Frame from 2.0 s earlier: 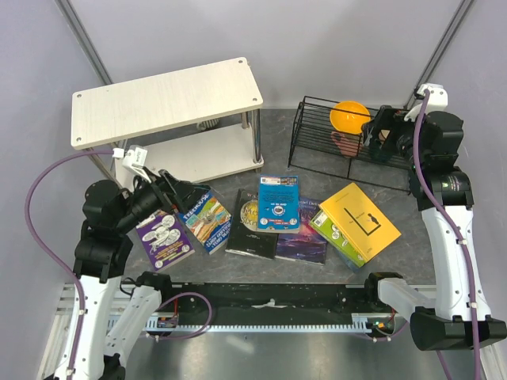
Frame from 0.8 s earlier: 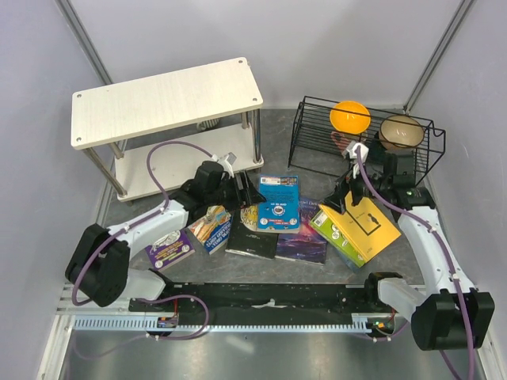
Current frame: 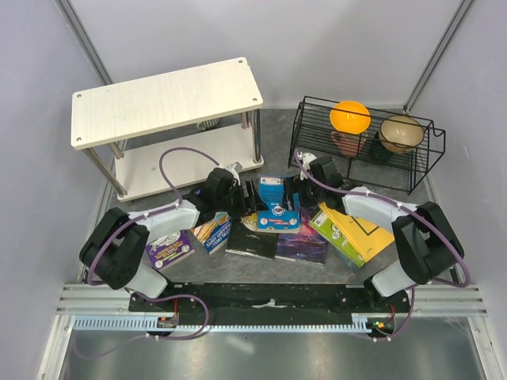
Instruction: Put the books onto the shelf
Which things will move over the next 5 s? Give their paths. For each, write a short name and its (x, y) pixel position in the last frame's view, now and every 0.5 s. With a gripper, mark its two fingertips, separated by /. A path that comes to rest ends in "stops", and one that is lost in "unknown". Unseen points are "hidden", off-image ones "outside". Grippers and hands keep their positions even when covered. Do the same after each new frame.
bright blue book: (279, 204) (278, 204) (276, 206) (274, 215) (273, 220) (272, 222) (260, 196) (239, 142) (218, 88) (212, 69) (210, 80)
robot's left gripper: (251, 213)/(267, 209) (257, 211)/(271, 207) (257, 216)/(269, 212) (236, 204)/(251, 201) (228, 216)/(241, 215) (226, 224)/(240, 222) (236, 221)/(242, 219) (224, 185)/(226, 184) (189, 77)/(191, 74) (191, 79)/(192, 76) (188, 90)/(189, 86)
robot's right gripper: (283, 204)/(303, 198) (279, 198)/(293, 197) (280, 198)/(285, 198) (275, 200)/(276, 200) (274, 209)/(274, 207) (271, 211)/(272, 210) (266, 210)/(266, 209) (278, 176)/(284, 153) (318, 169)/(331, 148) (317, 173)/(328, 154) (316, 171)/(328, 153)

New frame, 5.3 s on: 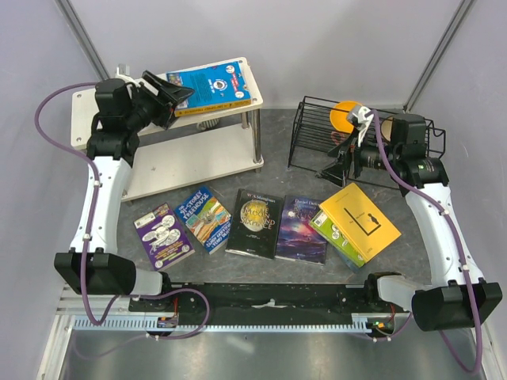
yellow book: (360, 222) (360, 222) (360, 222) (360, 222) (360, 222) (360, 222) (360, 222) (360, 223) (352, 224) (330, 213) (310, 204)
robot's left gripper: (184, 107)/(192, 91) (156, 103)/(175, 87) (168, 112)/(179, 108) (206, 184)/(221, 184) (262, 214)/(276, 212) (303, 207)/(317, 201) (316, 209)/(328, 202) (325, 205)/(327, 204) (321, 204)/(321, 204) (292, 201)/(292, 201) (277, 199)/(277, 199)
robot's right gripper: (317, 172)/(328, 154) (317, 172)/(329, 154) (319, 175)/(330, 155) (338, 212)/(349, 191) (340, 215)/(355, 198) (346, 222)/(359, 207) (346, 221)/(357, 207) (344, 222)/(355, 207) (340, 227)/(349, 209) (314, 229)/(319, 204) (310, 214)/(312, 204)

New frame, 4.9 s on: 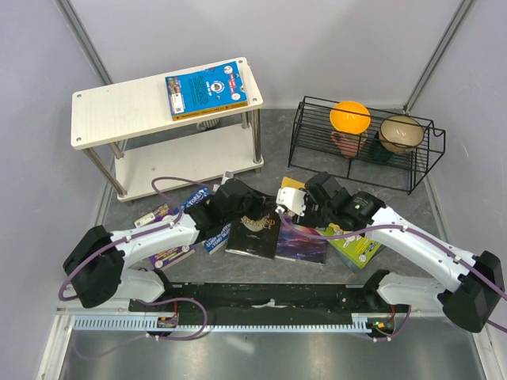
yellow book: (314, 205) (300, 203) (282, 195) (274, 163) (260, 100) (236, 66) (215, 75) (214, 90) stops
robot's left gripper: (280, 199)/(280, 199) (272, 201)/(272, 201) (262, 192)/(262, 192) (220, 189)/(231, 186) (182, 186)/(203, 189) (176, 189)/(197, 192) (171, 193)/(192, 196) (171, 196)/(192, 198) (176, 192)/(197, 195) (185, 160)/(211, 163) (167, 108)/(194, 103)
robot's right gripper: (310, 219)/(313, 205) (305, 213)/(307, 199) (298, 198)/(298, 198) (289, 168)/(290, 167) (290, 107)/(290, 106) (260, 66)/(261, 65) (229, 79)/(230, 77) (218, 103)/(224, 86) (210, 118)/(219, 86) (211, 117)/(225, 84) (259, 64)/(279, 57)

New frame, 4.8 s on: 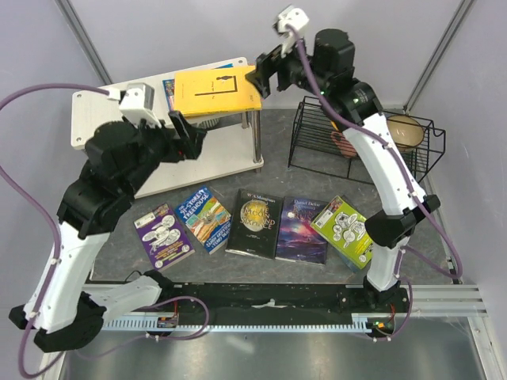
robot's left gripper: (176, 129)/(204, 129) (159, 102)/(182, 92) (165, 102)/(186, 92) (169, 104)/(188, 95) (165, 104)/(184, 95) (164, 104)/(182, 102) (195, 102)/(213, 115) (205, 101)/(220, 115) (204, 96)/(220, 109) stops
robot's right gripper: (247, 75)/(270, 56) (250, 68)/(265, 66) (246, 77)/(259, 76) (239, 81)/(250, 80) (235, 77)/(247, 75) (256, 71)/(273, 61) (281, 101)/(294, 83) (285, 108)/(298, 90) stops

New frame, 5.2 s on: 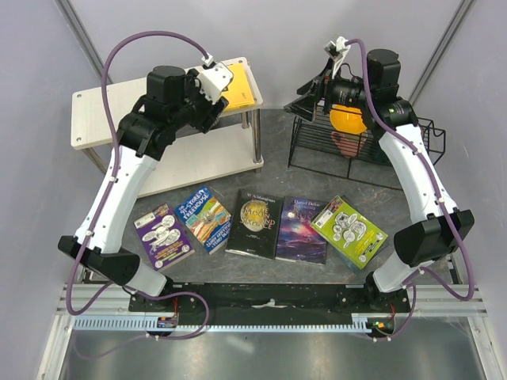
robot's left gripper: (201, 98)/(217, 113) (202, 96)/(217, 110) (203, 94)/(216, 107) (201, 93)/(218, 107) (184, 105)/(212, 123) (198, 164)/(221, 175) (224, 211)/(236, 213) (256, 245)/(270, 247) (296, 233)/(312, 231) (306, 227)/(323, 221) (316, 237)/(331, 233)
robot's right gripper: (286, 106)/(298, 91) (287, 106)/(299, 90) (287, 105)/(299, 90) (287, 109)/(299, 95) (293, 129)/(305, 111) (307, 162)/(323, 145) (319, 189)/(335, 170) (333, 222)/(344, 202) (349, 228)/(357, 215) (344, 226)/(348, 219) (342, 224)/(346, 218)

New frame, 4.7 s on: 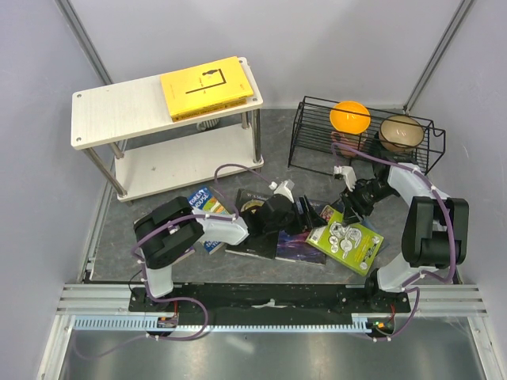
lime green book: (345, 240) (349, 241) (340, 230) (307, 211) (275, 205) (245, 199) (229, 184) (214, 166) (216, 161) (219, 158) (218, 156)
robot's left gripper: (311, 229)/(326, 223) (317, 237)/(329, 235) (319, 234)/(321, 234) (282, 211)/(283, 210) (253, 215)/(253, 213) (223, 207)/(226, 200) (167, 200)/(186, 198) (157, 206)/(179, 205) (155, 206)/(177, 205) (160, 208)/(181, 207) (163, 209)/(183, 208)
robot's right gripper: (343, 225)/(347, 219) (342, 223)/(346, 217) (347, 216)/(353, 204) (320, 235)/(312, 206) (286, 226)/(280, 205) (258, 205)/(257, 200) (237, 189)/(236, 183) (222, 164)/(221, 159) (222, 164)/(221, 156) (230, 175)/(224, 153) (222, 171)/(219, 156)

